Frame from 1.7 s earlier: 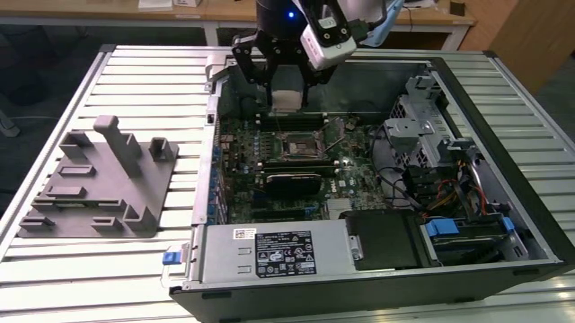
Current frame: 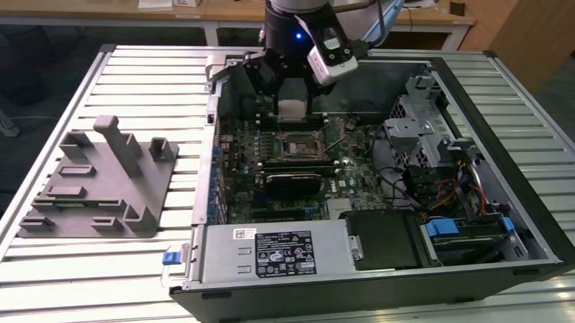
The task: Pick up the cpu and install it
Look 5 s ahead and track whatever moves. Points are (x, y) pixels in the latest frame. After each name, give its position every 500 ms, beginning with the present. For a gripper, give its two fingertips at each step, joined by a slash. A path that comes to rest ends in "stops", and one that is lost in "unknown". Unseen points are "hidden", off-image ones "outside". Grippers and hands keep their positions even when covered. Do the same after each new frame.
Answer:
silver square CPU: (291, 110) (293, 113) (295, 115) (298, 117) (302, 119) (305, 121) stops
gripper: (305, 112)/(278, 112) (306, 114)/(280, 114) (308, 116)/(282, 117) (311, 118)/(285, 119) (314, 121)/(288, 121) (317, 123)/(292, 123) stops

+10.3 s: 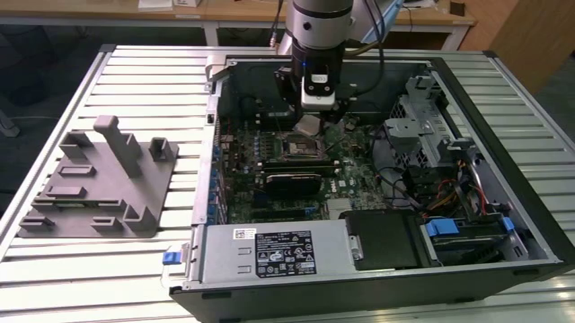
gripper: (321, 131)/(300, 122) (320, 132)/(301, 121) (320, 133)/(301, 121) (319, 134)/(302, 121) (319, 135)/(303, 121) (318, 136)/(304, 121) (317, 137)/(305, 121) (316, 138)/(305, 122) stops

